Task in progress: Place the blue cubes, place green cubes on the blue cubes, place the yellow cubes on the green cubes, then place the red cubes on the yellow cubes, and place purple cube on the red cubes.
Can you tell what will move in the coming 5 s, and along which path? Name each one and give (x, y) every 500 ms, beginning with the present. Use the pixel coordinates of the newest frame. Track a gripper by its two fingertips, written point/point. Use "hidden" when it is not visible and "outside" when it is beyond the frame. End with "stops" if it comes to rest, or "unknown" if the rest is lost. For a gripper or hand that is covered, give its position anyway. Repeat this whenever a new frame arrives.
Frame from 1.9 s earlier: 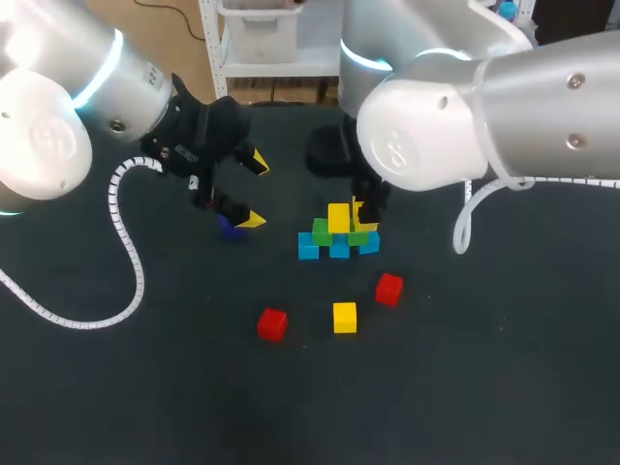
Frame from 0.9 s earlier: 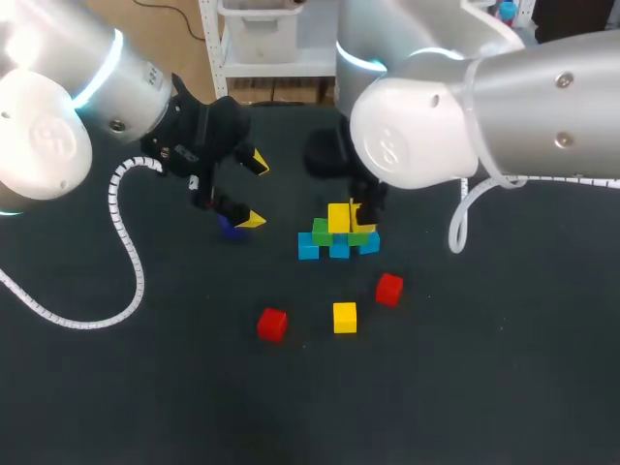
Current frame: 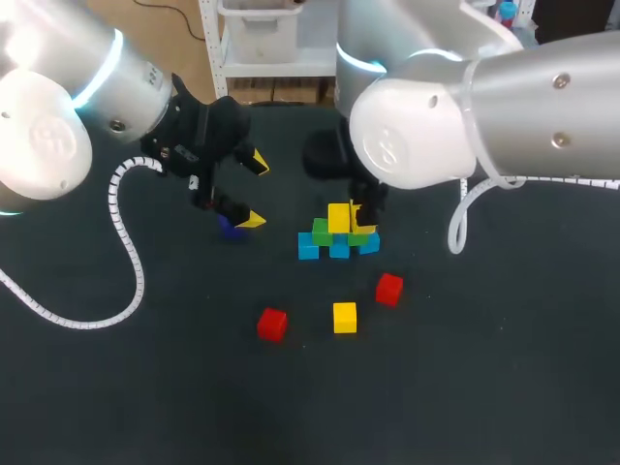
robot's right gripper: (363, 231)/(359, 216) (362, 231)/(357, 216) (363, 238)/(354, 199) (381, 211)/(381, 169) (397, 216)/(397, 203) (381, 215)/(381, 214) (376, 213)/(376, 213) (382, 214)/(382, 214) (392, 227)/(392, 226) (388, 233)/(388, 232) (385, 232)/(385, 232)

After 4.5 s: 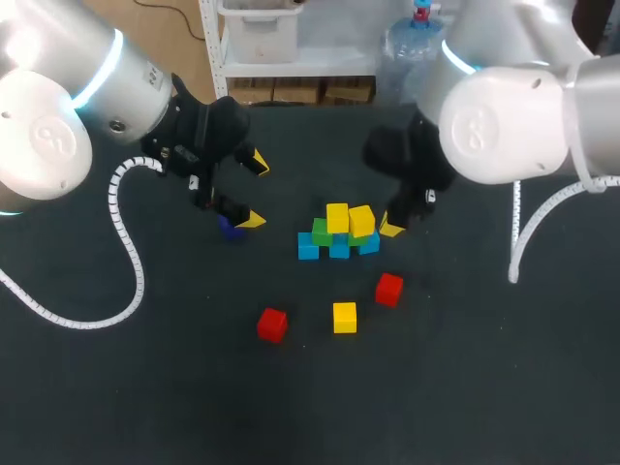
robot's right gripper: (388, 233)/(388, 232) (385, 232)/(385, 232) (383, 233)/(383, 233) (382, 233)/(382, 233) (380, 235)/(380, 234) (377, 236)/(377, 235) (378, 233)/(378, 233) (395, 212)/(395, 212) (415, 199)/(416, 190) (431, 218)/(435, 176) (456, 205)/(445, 160)

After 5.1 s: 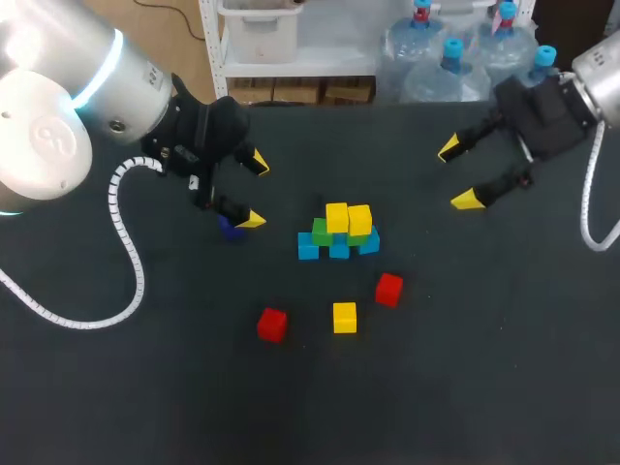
robot's left gripper: (263, 172)/(259, 221) (270, 174)/(262, 227) (294, 215)/(294, 269) (329, 255)/(326, 303) (329, 256)/(325, 304) (341, 257)/(339, 306) (348, 286)/(355, 336) (342, 307)/(349, 361) (342, 306)/(348, 360) (345, 301)/(352, 355) (340, 300)/(347, 352)

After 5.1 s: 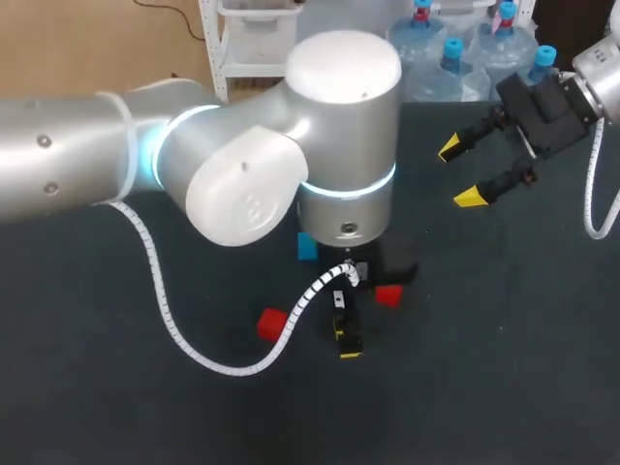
yellow cube: (345, 318) (345, 318) (345, 318) (345, 318) (345, 318) (345, 318) (345, 318) (346, 319) (328, 310) (315, 284) (305, 254)
robot's left gripper: (341, 299)/(348, 351) (340, 299)/(347, 352) (338, 296)/(344, 347) (340, 298)/(347, 348) (342, 299)/(350, 349) (342, 302)/(349, 351) (343, 308)/(347, 346) (345, 318)/(347, 334) (332, 307)/(335, 324) (290, 281)/(294, 300) (290, 240)/(292, 256)

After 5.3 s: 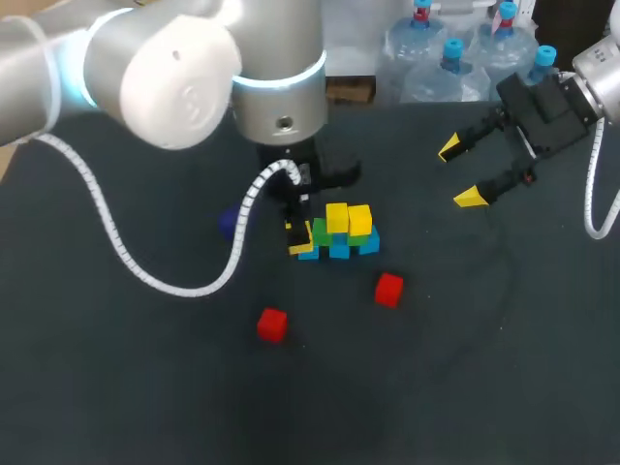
yellow cube: (299, 235) (317, 224) (307, 218) (305, 214) (310, 212) (314, 213) (315, 215) stops
robot's left gripper: (294, 233)/(297, 248) (318, 222)/(321, 236) (306, 217)/(309, 231) (302, 212)/(305, 226) (306, 211)/(309, 225) (311, 211)/(314, 224) (312, 213)/(315, 226) stops

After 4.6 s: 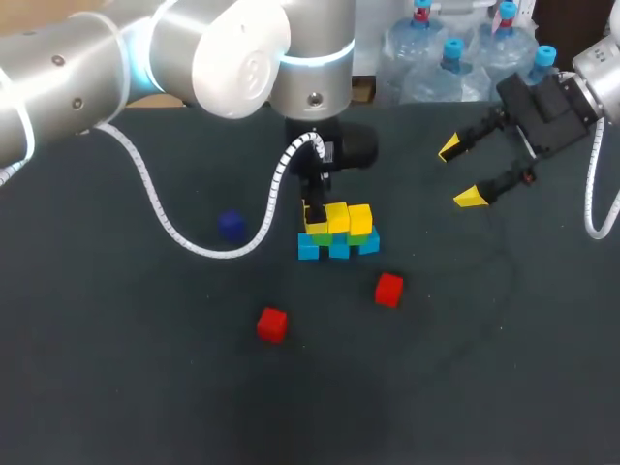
robot's left gripper: (312, 215)/(315, 228) (312, 213)/(315, 229) (313, 199)/(320, 236) (296, 192)/(303, 234) (263, 193)/(262, 238) (247, 196)/(246, 241) (244, 195)/(244, 240) (220, 169)/(225, 218) stops
robot's right gripper: (457, 200)/(443, 158) (457, 200)/(443, 158) (457, 200)/(443, 158) (457, 200)/(443, 158) (457, 200)/(443, 158) (457, 200)/(443, 158) (457, 200)/(443, 158) (457, 200)/(443, 158) (445, 221)/(431, 181) (435, 278)/(430, 235) (433, 283)/(430, 238)

